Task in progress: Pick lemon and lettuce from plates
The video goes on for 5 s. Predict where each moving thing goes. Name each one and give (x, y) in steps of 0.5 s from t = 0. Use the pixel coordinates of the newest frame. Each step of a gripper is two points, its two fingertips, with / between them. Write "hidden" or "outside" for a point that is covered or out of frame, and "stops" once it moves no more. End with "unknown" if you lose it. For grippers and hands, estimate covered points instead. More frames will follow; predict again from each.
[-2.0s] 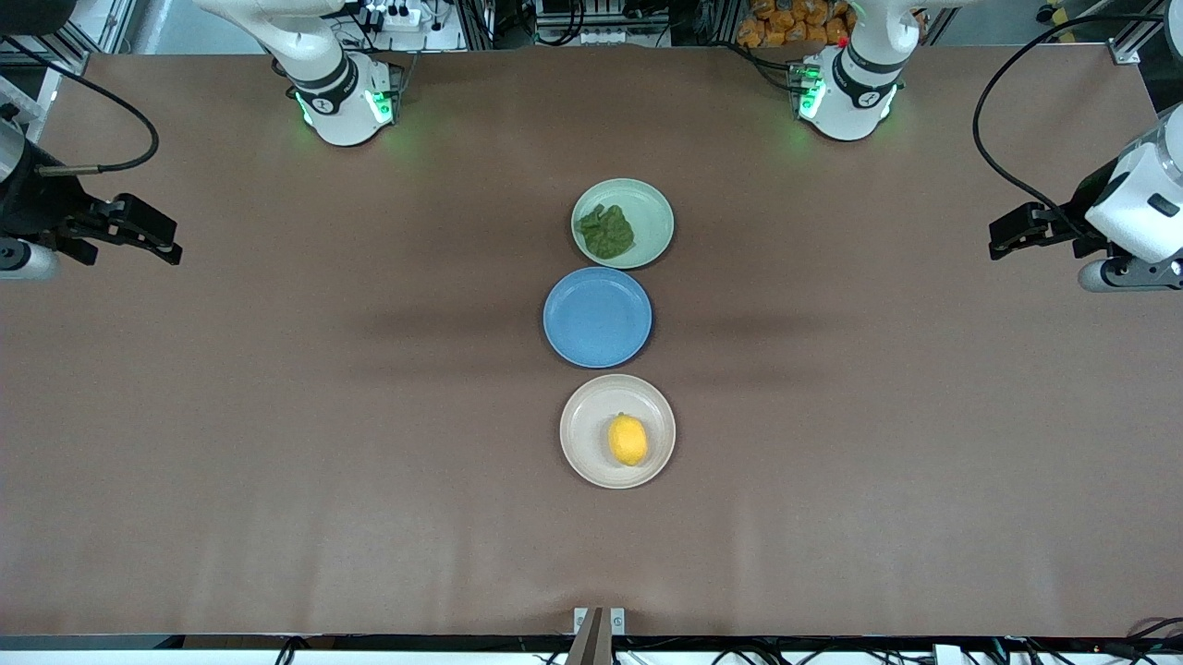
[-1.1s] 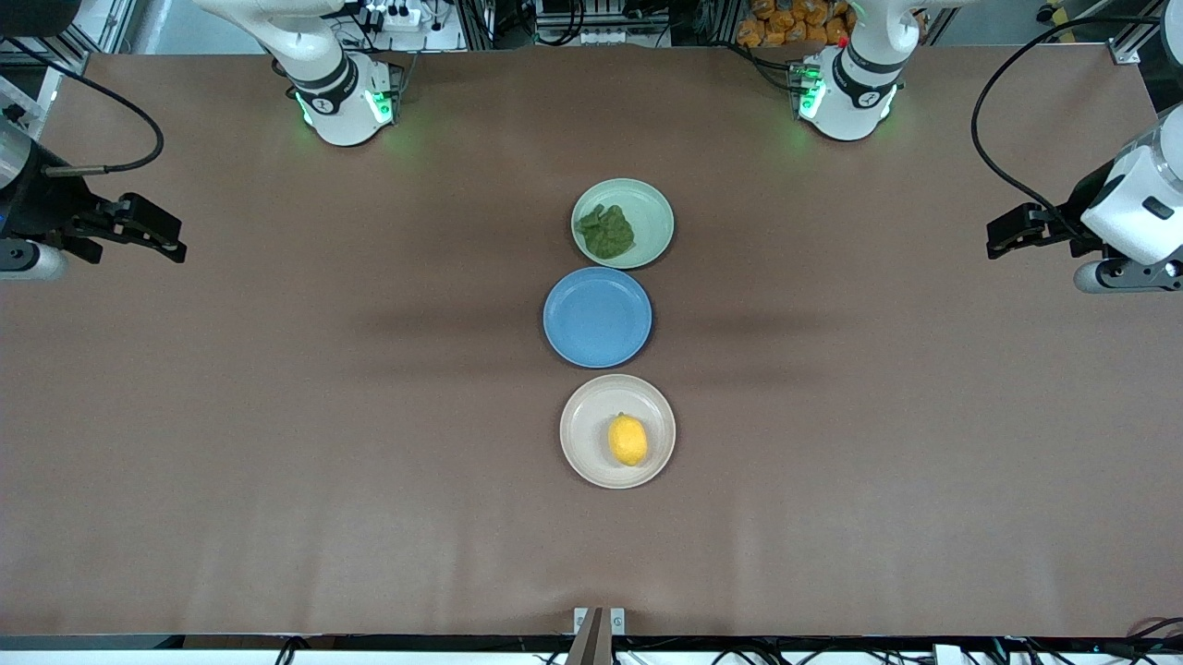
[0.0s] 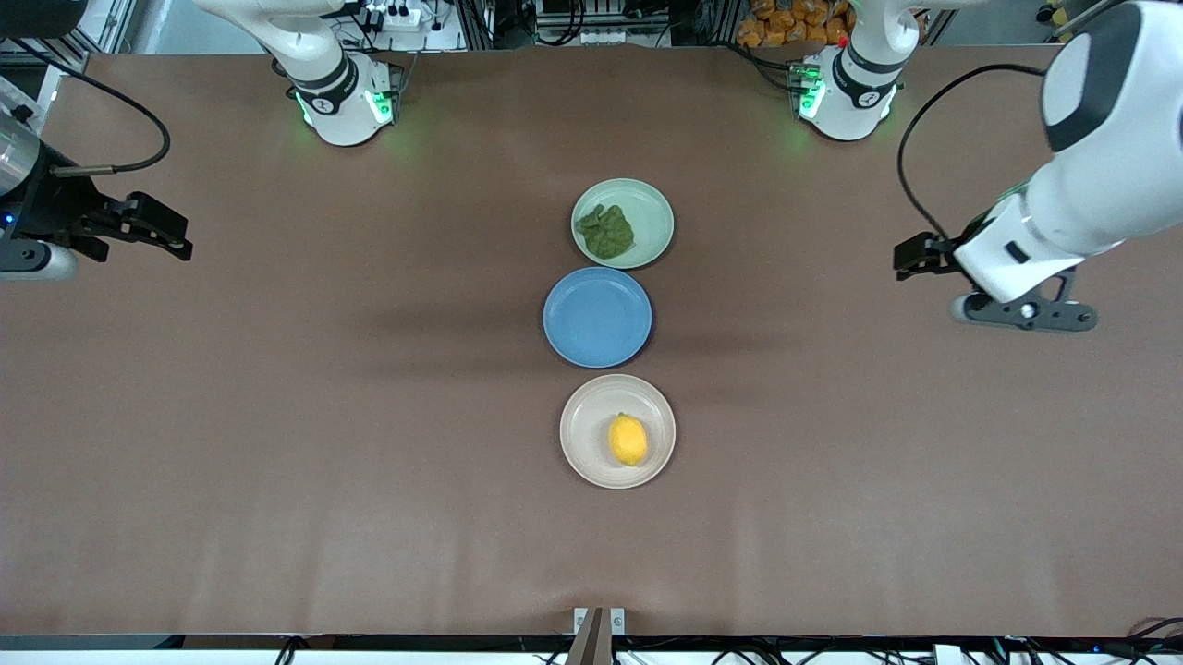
robot's left gripper: (901, 275)/(971, 282) (830, 310)/(893, 318) (727, 354)/(786, 359) (669, 392)/(723, 395) (626, 410)/(676, 410) (611, 420)/(660, 418) (609, 429)/(657, 427) (604, 434)/(650, 431) (602, 435)/(648, 432) (602, 436)/(647, 433) (607, 439)/(638, 436)
robot's right gripper: (109, 254)/(186, 253) (147, 248)/(222, 251) (197, 240)/(270, 245) (286, 222)/(356, 230) (379, 209)/(442, 228) (474, 218)/(527, 245) (515, 225)/(559, 254) (546, 209)/(585, 240) (571, 215)/(606, 247) (579, 214)/(606, 251) (583, 208)/(604, 248)

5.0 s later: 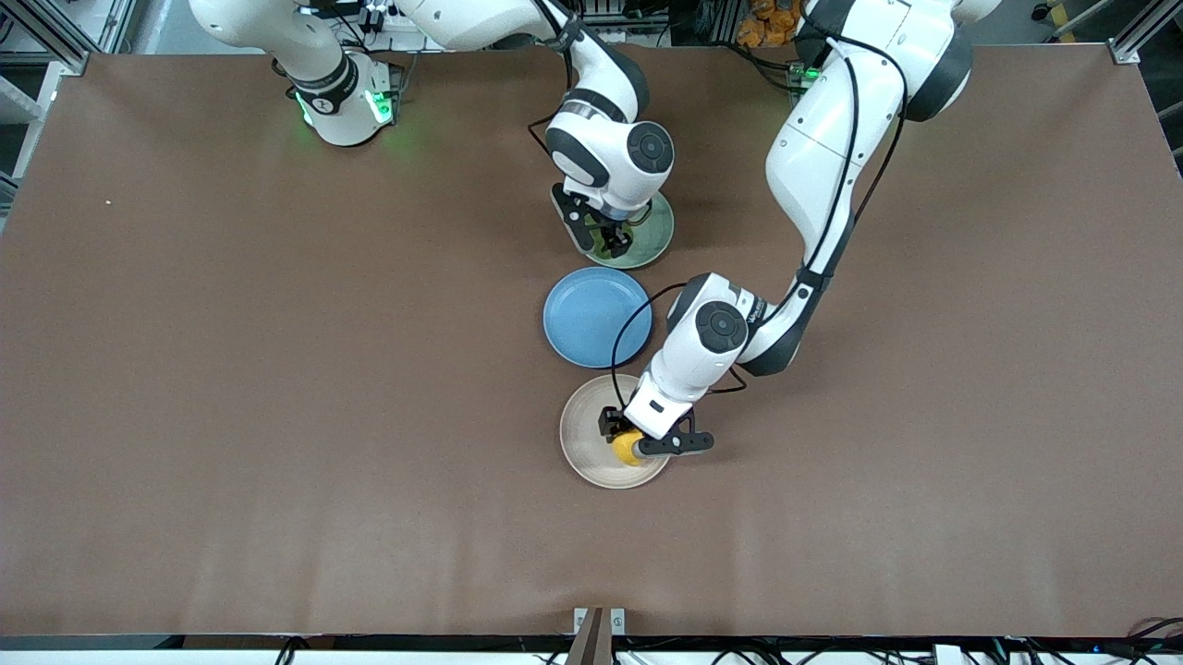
yellow lemon: (628, 440) (630, 436) (658, 426) (697, 414) (777, 402) (835, 397) (855, 395) (866, 390) (876, 381) stops
green lettuce leaf: (604, 231) (604, 231) (604, 227) (604, 222) (597, 222) (547, 254) (454, 282) (361, 292) (286, 315) (259, 330) (297, 357)
robot's left gripper: (607, 439)/(638, 436) (608, 435)/(639, 431) (623, 424)/(655, 419) (673, 410)/(708, 403) (754, 401)/(790, 394) (812, 394)/(846, 387) (832, 392)/(866, 387) (846, 387)/(880, 384) (850, 384)/(899, 382) (857, 388)/(910, 387) (864, 385)/(919, 384)
robot's right gripper: (583, 208)/(604, 248) (587, 207)/(608, 245) (595, 217)/(604, 232) (602, 224)/(604, 226) (592, 221)/(593, 223) (530, 257)/(532, 259) (447, 287)/(449, 289) (354, 290)/(357, 291) (264, 315)/(267, 316) (243, 334)/(249, 336) (212, 327)/(249, 343)

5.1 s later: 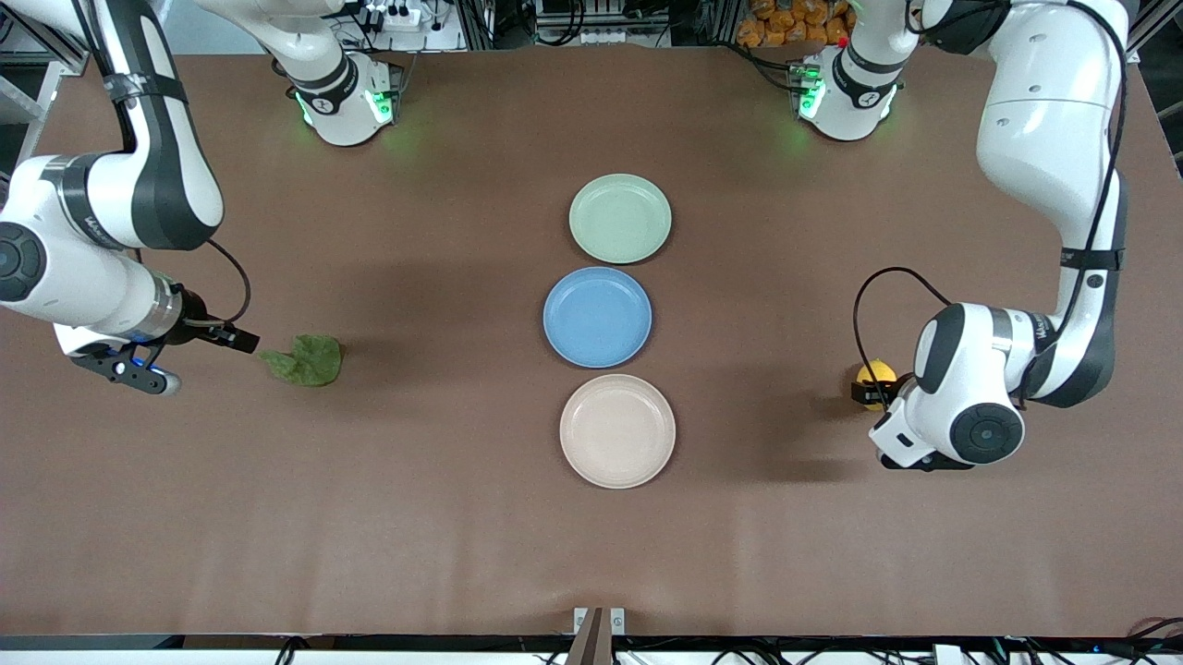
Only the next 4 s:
robot's left gripper: (866, 386)/(922, 384) (891, 379)/(952, 376) (918, 371)/(980, 366) (935, 317)/(998, 312) (978, 236)/(1049, 229) (995, 206)/(1071, 199) (1009, 205)/(1088, 200) (1010, 224)/(1088, 220) (1007, 227)/(1086, 223)
robot's right gripper: (208, 327)/(250, 343) (175, 324)/(234, 336) (103, 284)/(172, 292) (83, 275)/(153, 274) (33, 251)/(111, 251) stops

